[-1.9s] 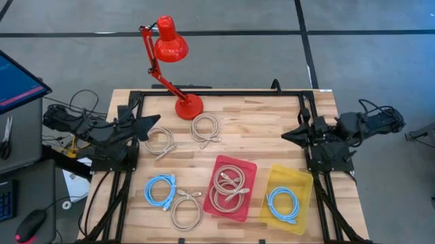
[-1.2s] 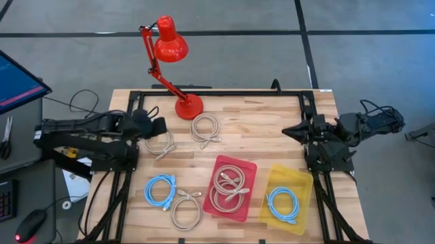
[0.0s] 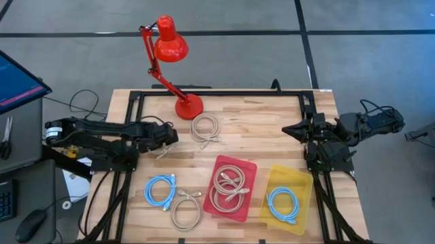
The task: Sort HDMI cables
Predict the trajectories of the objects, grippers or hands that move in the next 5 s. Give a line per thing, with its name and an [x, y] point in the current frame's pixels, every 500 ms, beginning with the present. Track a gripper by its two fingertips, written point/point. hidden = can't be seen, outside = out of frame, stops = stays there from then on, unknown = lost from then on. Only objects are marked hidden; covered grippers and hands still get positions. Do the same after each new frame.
coiled beige cable: [160, 142] [160, 142] [164, 141] [176, 135] [195, 132] [215, 145] [229, 163] [233, 176] [233, 179] [238, 176] [237, 172]
robot's left gripper: [163, 145]/[169, 143] [169, 143]/[173, 141] [173, 143]/[173, 143] [188, 132]/[189, 132] [205, 138]/[205, 138] [225, 159]/[225, 159] [234, 171]/[235, 172] [240, 184]/[240, 185] [240, 183]/[241, 184] [245, 186]/[247, 188] [229, 182]/[231, 184]

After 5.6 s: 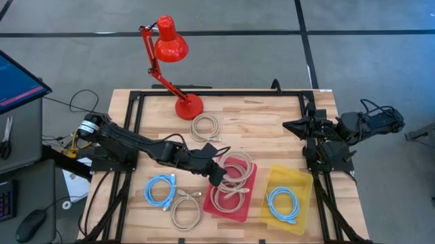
coiled beige cable: [205, 129] [205, 129] [205, 129] [205, 129] [205, 129] [205, 129] [204, 129] [203, 127] [201, 125] [205, 132] [212, 144]
robot's left gripper: [227, 172]/[227, 172] [212, 151]/[212, 151] [195, 133]/[195, 133] [196, 127]/[197, 132] [201, 134]/[201, 141] [201, 131]/[201, 137] [198, 135]/[198, 141] [200, 135]/[200, 139] [200, 137]/[200, 138] [205, 136]/[205, 137] [214, 155]/[214, 156]

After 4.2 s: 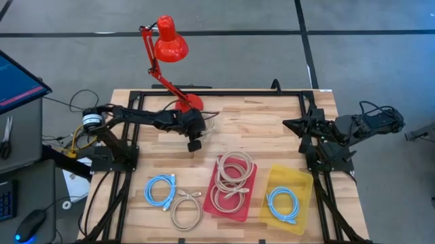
coiled beige cable: [200, 125] [208, 137] [218, 156] [231, 181] [231, 189] [229, 191] stops
robot's left gripper: [202, 135]/[202, 135] [208, 142]/[208, 143] [220, 168]/[220, 168] [237, 188]/[237, 188] [235, 198]/[236, 198] [235, 196]/[239, 202] [225, 179]/[226, 181] [191, 174]/[191, 174] [165, 177]/[165, 177] [150, 178]/[154, 181] [151, 178]/[157, 183]
robot's right gripper: [283, 122]/[283, 122] [283, 121]/[283, 121] [285, 120]/[285, 120] [291, 118]/[291, 118] [298, 115]/[298, 115] [301, 114]/[301, 114] [301, 113]/[301, 113] [302, 112]/[302, 112] stops

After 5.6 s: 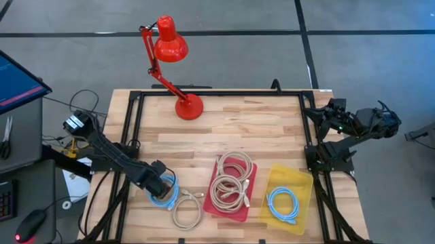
coiled blue cable: [164, 191] [166, 189] [178, 179] [198, 159] [214, 135] [220, 133] [222, 135] [222, 135] [225, 132] [235, 124] [261, 130]
robot's left gripper: [156, 182]/[157, 183] [157, 183]/[158, 183] [169, 173]/[170, 174] [192, 147]/[193, 148] [208, 122]/[209, 123] [212, 123]/[213, 124] [214, 126]/[215, 127] [214, 126]/[215, 127] [214, 125]/[215, 126] [213, 126]/[217, 130] [212, 128]/[216, 132]
robot's right gripper: [303, 109]/[303, 109] [303, 109]/[303, 109] [303, 109]/[303, 109] [300, 119]/[300, 119] [283, 133]/[283, 131] [263, 136]/[263, 130] [243, 141]/[242, 135] [232, 142]/[230, 137] [228, 136]/[228, 136] [234, 130]/[234, 129] [265, 126]/[265, 125]

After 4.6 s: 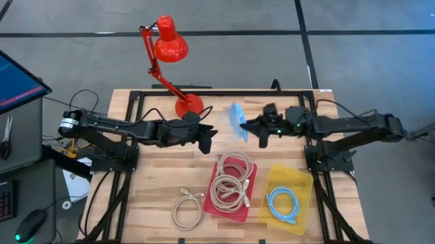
coiled blue cable: [237, 122] [267, 132] [282, 158] [291, 181] [291, 186] [287, 192] [288, 194] stops
robot's left gripper: [214, 127]/[217, 131] [212, 129]/[215, 133] [212, 129]/[215, 132] [211, 129]/[215, 132] [211, 129]/[215, 132] [211, 129]/[215, 132] [211, 129]/[215, 132] [212, 150]/[213, 153] [197, 163]/[197, 163] [184, 182]/[184, 182] [178, 199]/[178, 199]
robot's right gripper: [239, 125]/[239, 124] [271, 132]/[271, 131] [283, 158]/[283, 158] [293, 180]/[293, 179] [295, 188]/[296, 187] [290, 197]/[290, 196] [291, 201]/[293, 192] [282, 168]/[282, 162] [283, 127]/[284, 123] [286, 112]/[286, 112] [287, 109]/[287, 109]

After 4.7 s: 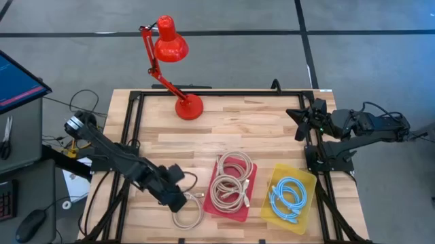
coiled beige cable: [188, 210] [188, 210] [188, 210] [188, 211] [189, 215] [186, 213] [193, 186] [217, 178] [232, 191] [233, 195] [232, 195]
robot's left gripper: [182, 192]/[182, 192] [179, 200]/[179, 201] [175, 198]/[179, 203] [176, 198]/[180, 202] [181, 202]/[184, 205] [176, 204]/[177, 204] [181, 183]/[181, 183] [208, 172]/[208, 172] [219, 187]/[219, 188] [217, 191]/[220, 192] [219, 178]/[221, 180]

